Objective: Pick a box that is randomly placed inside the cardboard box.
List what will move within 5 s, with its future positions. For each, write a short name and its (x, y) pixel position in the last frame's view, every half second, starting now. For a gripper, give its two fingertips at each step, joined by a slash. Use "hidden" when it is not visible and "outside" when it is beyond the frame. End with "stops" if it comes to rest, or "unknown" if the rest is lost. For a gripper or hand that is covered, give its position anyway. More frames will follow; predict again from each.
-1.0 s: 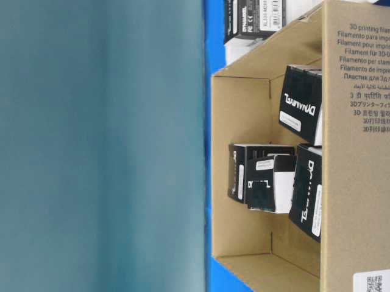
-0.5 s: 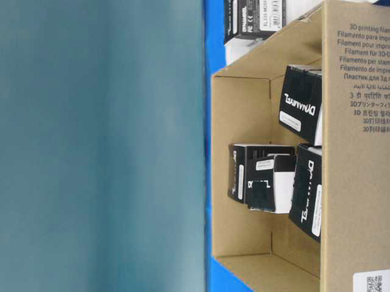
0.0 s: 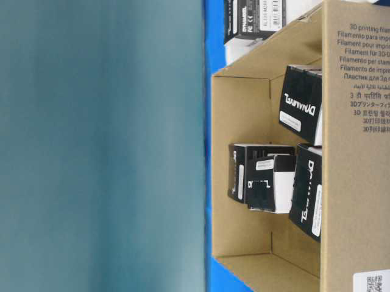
small black and white Dynamixel box: (272, 184) (272, 184) (272, 184) (272, 184) (273, 182) (274, 180) (276, 179) (263, 177) (187, 159) (115, 34) (192, 0)
black robot gripper: outside (121, 43)/(118, 41) (165, 105)/(162, 104) (209, 168)/(206, 166) (238, 181)/(233, 178) (263, 181)/(256, 175) (288, 181)/(278, 173) (278, 174)/(268, 170) (186, 153)/(178, 151) (101, 32)/(94, 38) outside

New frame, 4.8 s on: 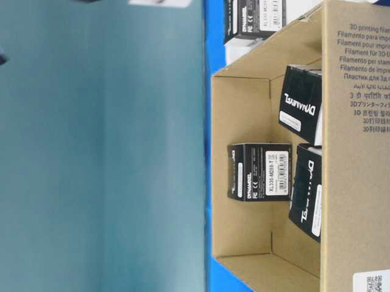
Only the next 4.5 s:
small black and white Dynamixel box: (160, 0) (237, 0) (255, 0) (273, 0) (283, 0) stops

